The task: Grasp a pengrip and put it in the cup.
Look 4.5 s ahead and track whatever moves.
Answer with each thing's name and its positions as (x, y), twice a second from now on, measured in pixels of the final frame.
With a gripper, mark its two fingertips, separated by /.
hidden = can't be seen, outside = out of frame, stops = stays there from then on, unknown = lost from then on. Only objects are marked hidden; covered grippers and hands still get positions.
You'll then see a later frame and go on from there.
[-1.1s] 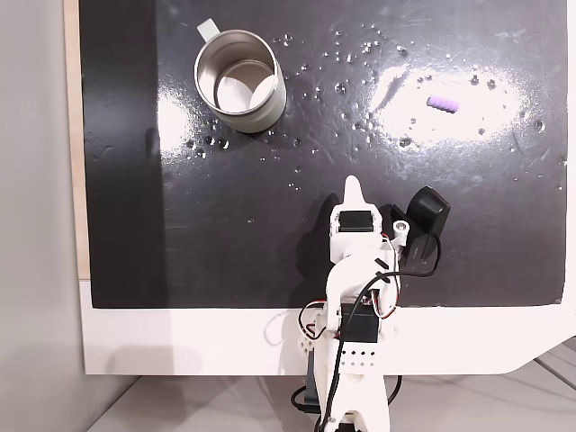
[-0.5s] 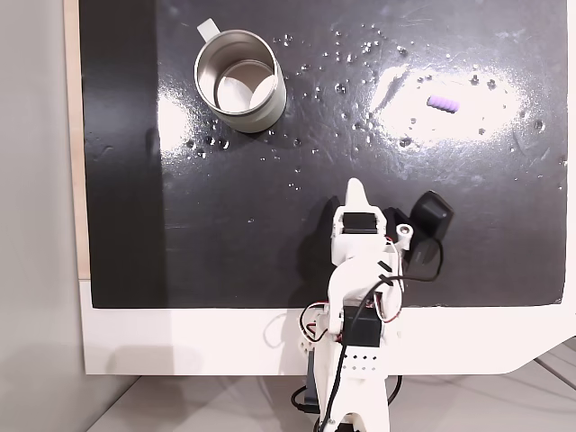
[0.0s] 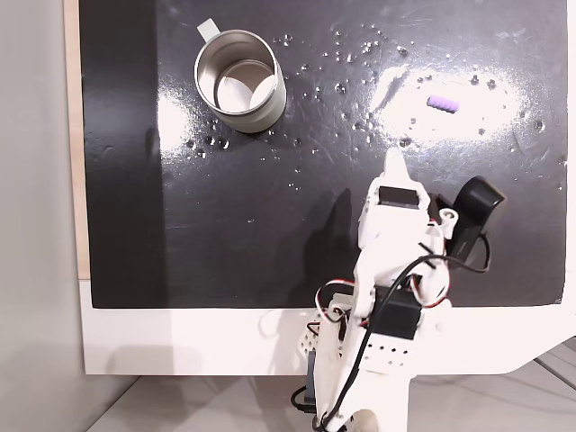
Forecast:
purple pen grip: (443, 104) (443, 104) (443, 104) (443, 104) (443, 104) (440, 88) (437, 69) (434, 54) hidden hidden
gripper: (389, 170)/(394, 157) (422, 135)/(436, 104) (440, 116)/(454, 86) (447, 116)/(460, 90) (442, 118)/(454, 93) (437, 129)/(441, 121) (453, 109)/(453, 108) (403, 51)/(404, 51) (249, 43)/(249, 43) (228, 58)/(228, 57)

